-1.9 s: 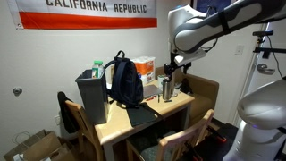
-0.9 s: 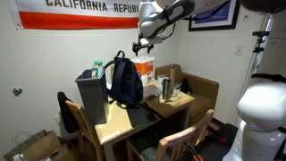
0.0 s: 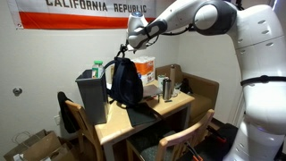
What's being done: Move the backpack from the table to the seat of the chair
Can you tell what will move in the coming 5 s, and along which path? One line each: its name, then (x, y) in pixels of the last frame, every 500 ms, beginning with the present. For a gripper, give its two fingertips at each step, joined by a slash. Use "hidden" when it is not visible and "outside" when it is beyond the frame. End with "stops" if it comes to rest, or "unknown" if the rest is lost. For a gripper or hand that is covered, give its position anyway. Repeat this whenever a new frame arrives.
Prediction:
navy blue backpack: (126, 82) (126, 82) (126, 82) (126, 82) (127, 81) (131, 83) (136, 83) (141, 80) (147, 77) (156, 79) (166, 86)
gripper: (133, 53)/(124, 54) (129, 54)/(121, 55) (126, 53)/(124, 53) (127, 53)/(126, 54) (128, 51)/(127, 51) (133, 48)/(133, 48) (136, 45)/(136, 45) (140, 40)/(139, 40) (145, 32)/(144, 33) (154, 31)/(154, 32) (164, 38)/(163, 38)

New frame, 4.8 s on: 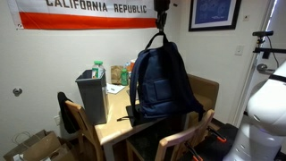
navy blue backpack: (164, 82) (169, 90) (172, 97) (176, 101) (176, 114) (174, 122) (172, 127) (171, 128) (169, 129) stops
gripper: (161, 33)/(160, 34) (168, 49)/(168, 49) (176, 55)/(176, 56) (191, 61)/(191, 62) (197, 72)/(197, 73) (193, 89)/(194, 89) (187, 97)/(187, 97) (188, 99)/(189, 99) (187, 97)/(189, 99) (184, 88)/(186, 93) (180, 77)/(178, 83)

